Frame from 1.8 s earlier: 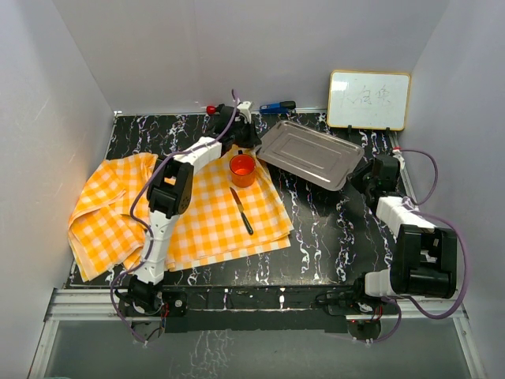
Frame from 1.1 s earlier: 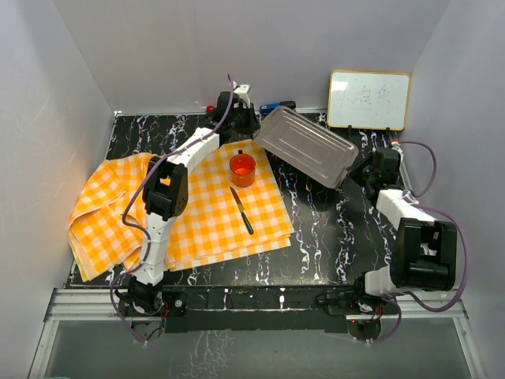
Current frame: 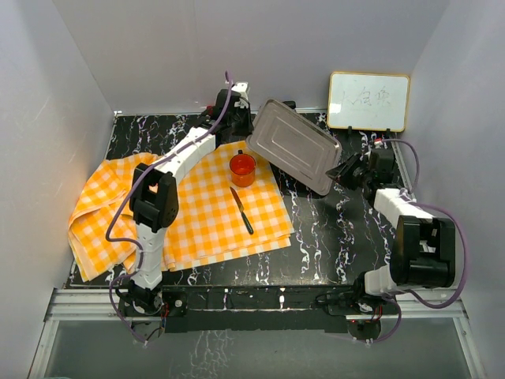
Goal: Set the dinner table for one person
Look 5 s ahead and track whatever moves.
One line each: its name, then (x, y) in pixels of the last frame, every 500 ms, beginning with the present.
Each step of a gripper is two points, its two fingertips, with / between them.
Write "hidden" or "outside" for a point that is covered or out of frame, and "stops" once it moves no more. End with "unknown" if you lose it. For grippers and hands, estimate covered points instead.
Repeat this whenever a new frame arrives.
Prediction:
silver metal tray: (294, 147) (293, 143) (284, 142) (276, 140) (272, 138) (270, 136) (275, 128) (275, 124) stops
robot's left gripper: (252, 128)/(254, 128) (254, 123)/(255, 123) (233, 126)/(235, 126) (227, 129)/(229, 129) (229, 130)/(230, 130) (226, 130)/(228, 130) (226, 127)/(228, 127) (209, 113)/(210, 113) (219, 132)/(220, 132) (210, 132)/(215, 130) (222, 134)/(225, 124)
robot's right gripper: (327, 172)/(330, 174) (323, 183)/(329, 186) (329, 189)/(334, 193) (316, 176)/(319, 179) (312, 172)/(314, 175) (311, 168)/(312, 169) (323, 136)/(324, 137) (318, 138)/(319, 139) stops

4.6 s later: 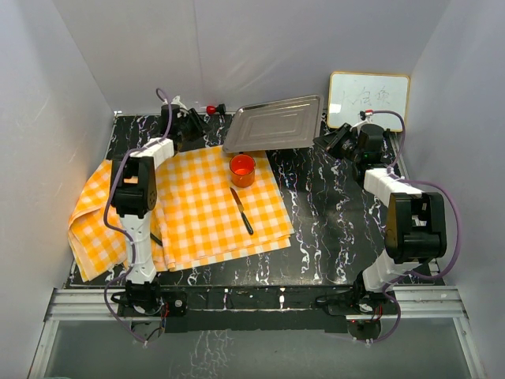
silver metal tray: (273, 124) (273, 124) (273, 124) (273, 122) (273, 120) (267, 104) (247, 110) (223, 137) (227, 162) (238, 173) (235, 156)
robot's left gripper: (209, 131)/(214, 128) (223, 134)/(224, 123) (230, 136)/(232, 125) (239, 137)/(239, 135) (236, 128)/(236, 127) (230, 105)/(231, 105) (213, 120)/(214, 119) (188, 148)/(189, 148) (189, 175)/(191, 174) (205, 169)/(207, 169) (200, 151)/(201, 151)
robot's right gripper: (315, 139)/(316, 140) (315, 140)/(316, 141) (314, 139)/(315, 141) (313, 140)/(314, 141) (314, 144)/(315, 145) (317, 135)/(318, 136) (310, 136)/(311, 137) (255, 174)/(257, 175) (224, 169)/(226, 169) (225, 167)/(227, 167) (232, 162)/(233, 162)

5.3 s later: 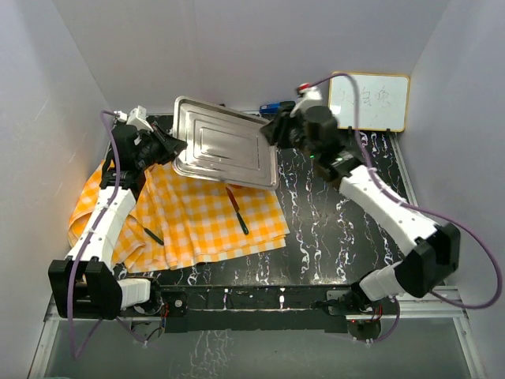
silver metal tray: (226, 144) (225, 121) (230, 113) (232, 116) (233, 121) (234, 124) (222, 127) (202, 137) (190, 155) (193, 161) (191, 154)
robot's left gripper: (186, 143)/(187, 142) (179, 120)/(180, 119) (182, 117)/(182, 116) (184, 119)/(184, 119) (187, 125)/(188, 125) (189, 127)/(190, 126) (177, 126)/(178, 125) (160, 152)/(161, 151) (147, 163)/(148, 162) (146, 178)/(147, 177) (142, 175)/(144, 173)
robot's right gripper: (262, 128)/(273, 127) (314, 145)/(322, 150) (322, 131)/(322, 133) (310, 131)/(307, 136) (298, 124)/(295, 128) (284, 128)/(283, 129) (271, 127)/(270, 128) (237, 146)/(237, 148) (225, 154)/(225, 155) (227, 158)/(230, 160) (229, 153)/(234, 154)

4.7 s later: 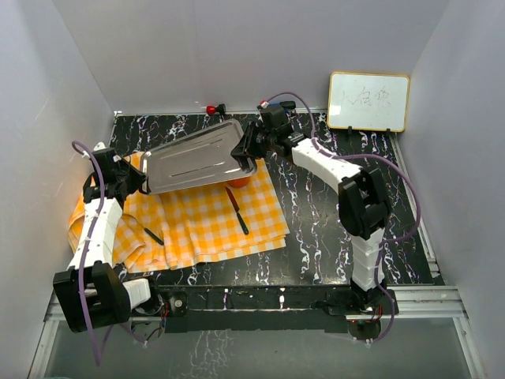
silver metal tray: (198, 159) (188, 152) (188, 140) (193, 123) (189, 123) (189, 132) (202, 130) (214, 128) (208, 134) (198, 146) (177, 151)
robot's left gripper: (147, 177)/(148, 175) (135, 178)/(137, 176) (138, 158)/(140, 156) (150, 137)/(149, 135) (141, 140)/(142, 139) (142, 149)/(143, 147) (161, 140)/(161, 139) (165, 144)/(164, 143) (159, 152)/(158, 151) (151, 165)/(150, 164) (115, 167)/(113, 166)
robot's right gripper: (231, 154)/(235, 155) (224, 155)/(229, 156) (222, 139)/(228, 140) (225, 118)/(231, 118) (223, 121)/(229, 121) (223, 130)/(229, 131) (251, 122)/(251, 122) (258, 124)/(257, 125) (252, 131)/(251, 132) (247, 143)/(246, 144) (280, 125)/(280, 126)

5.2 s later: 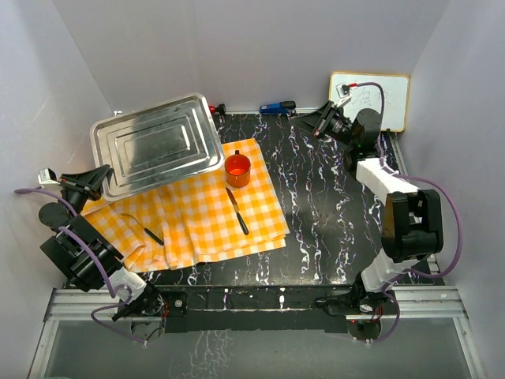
silver metal tray: (157, 147) (162, 152) (158, 155) (158, 164) (159, 175) (163, 187) (165, 191) (165, 192) (167, 191) (172, 190) (188, 188)
yellow checkered cloth: (178, 208) (178, 208) (178, 208) (178, 208) (178, 208) (178, 208) (178, 208) (178, 208) (180, 208) (184, 206) (196, 204)
orange mug: (238, 170) (238, 170) (238, 170) (238, 170) (238, 170) (238, 170) (236, 169) (236, 169) (239, 168) (244, 167) (262, 165)
dark-handled knife: (237, 211) (237, 211) (237, 211) (237, 211) (237, 211) (237, 211) (237, 211) (237, 211) (240, 210) (245, 208) (262, 206)
robot's left gripper: (109, 166)/(108, 164) (113, 165)/(112, 164) (110, 162)/(110, 161) (114, 169)/(115, 167) (116, 177)/(118, 173) (108, 188)/(119, 165) (95, 184)/(109, 160) (108, 183)/(121, 160) (116, 182)/(129, 160) stops
robot's right gripper: (289, 119)/(289, 120) (280, 131)/(281, 132) (261, 157)/(263, 157) (255, 168)/(256, 167) (249, 178)/(250, 177) (248, 178)/(250, 177) (247, 177)/(249, 177) (251, 176)/(253, 176) (269, 167)/(270, 167) (271, 167)/(273, 167) (289, 166)/(290, 166)

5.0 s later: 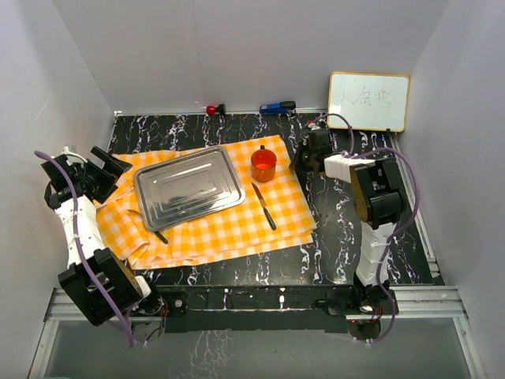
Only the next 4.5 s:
silver metal tray: (189, 188) (216, 181) (219, 180) (222, 180) (222, 180) (226, 179) (237, 179) (243, 179) stops
yellow checkered cloth: (197, 204) (220, 199) (223, 198) (226, 197) (226, 197) (230, 197) (240, 197) (246, 197) stops
orange mug: (264, 165) (292, 163) (295, 163) (298, 163) (298, 163) (301, 159) (311, 154) (317, 154) (319, 157) (320, 159)
dark-handled knife: (264, 206) (289, 205) (292, 205) (295, 205) (295, 205) (301, 199) (314, 194) (319, 194) (320, 197) (320, 199)
dark-handled fork: (149, 224) (173, 215) (176, 214) (178, 213) (178, 213) (186, 214) (200, 216) (205, 216) stops
robot's left gripper: (116, 185)/(130, 164) (119, 188)/(132, 166) (123, 186)/(136, 165) (139, 182)/(152, 162) (148, 180)/(162, 161) (160, 182)/(174, 163) (164, 185)/(179, 167) (173, 192)/(191, 176) (152, 206)/(172, 189) (143, 208)/(159, 188)
robot's right gripper: (291, 166)/(293, 166) (321, 166)/(323, 167) (337, 168)/(339, 169) (321, 174)/(323, 175) (305, 188)/(307, 189) (308, 183)/(309, 183) (326, 177)/(327, 178) (329, 178)/(331, 178) (331, 181)/(332, 182) (330, 186)/(331, 186)

